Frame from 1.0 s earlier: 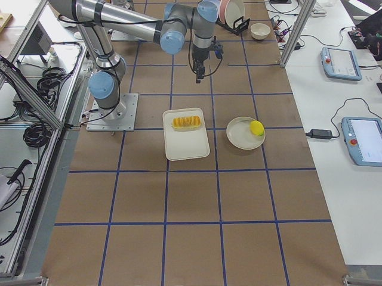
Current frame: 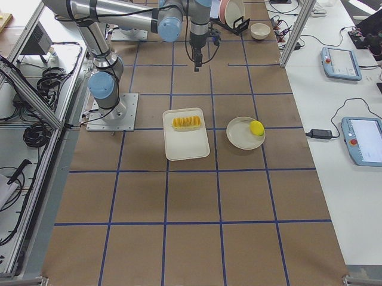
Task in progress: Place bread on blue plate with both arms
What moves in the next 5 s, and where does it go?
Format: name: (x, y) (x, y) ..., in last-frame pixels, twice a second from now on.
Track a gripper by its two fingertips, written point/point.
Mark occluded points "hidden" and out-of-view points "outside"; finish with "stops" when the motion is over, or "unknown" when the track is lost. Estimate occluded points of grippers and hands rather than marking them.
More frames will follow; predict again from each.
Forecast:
ridged yellow bread: (186, 122) (186, 122) (186, 122) (186, 122) (186, 119) (185, 116) (185, 102) (186, 84) (186, 66) (187, 58) (187, 58)
blue plate: (211, 8) (211, 8) (211, 8) (211, 8) (211, 8) (211, 8) hidden hidden hidden hidden (204, 46)
right gripper: (196, 71)/(197, 68) (197, 77)/(198, 73) (196, 97)/(196, 93) (194, 120)/(195, 116) (192, 120)/(193, 116) (190, 117)/(191, 113) (189, 104)/(190, 101) (190, 86)/(190, 82) (190, 67)/(191, 64) (190, 59)/(191, 56) (191, 59)/(192, 56)
left gripper: outside outside outside outside outside outside outside outside (201, 10)/(201, 7) (201, 20)/(201, 17) (202, 36)/(202, 34)

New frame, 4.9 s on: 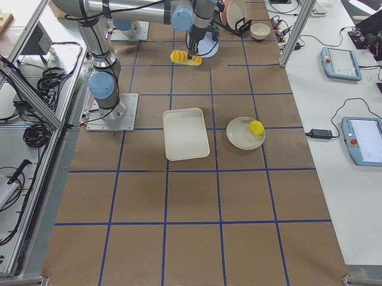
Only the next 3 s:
ridged yellow bread: (186, 58) (194, 58) (206, 55) (210, 57) stops
blue plate: (204, 44) (206, 56) (208, 62) stops
right gripper: (190, 59)/(190, 56) (198, 59)/(199, 56) (209, 56)/(210, 53) (214, 60)/(215, 56) (217, 63)/(217, 59) (215, 63)/(215, 59) (211, 65)/(212, 60)
left gripper: (202, 35)/(202, 32) (205, 45)/(205, 46) (207, 51)/(207, 52) (207, 35)/(207, 34) (207, 25)/(207, 22) outside outside

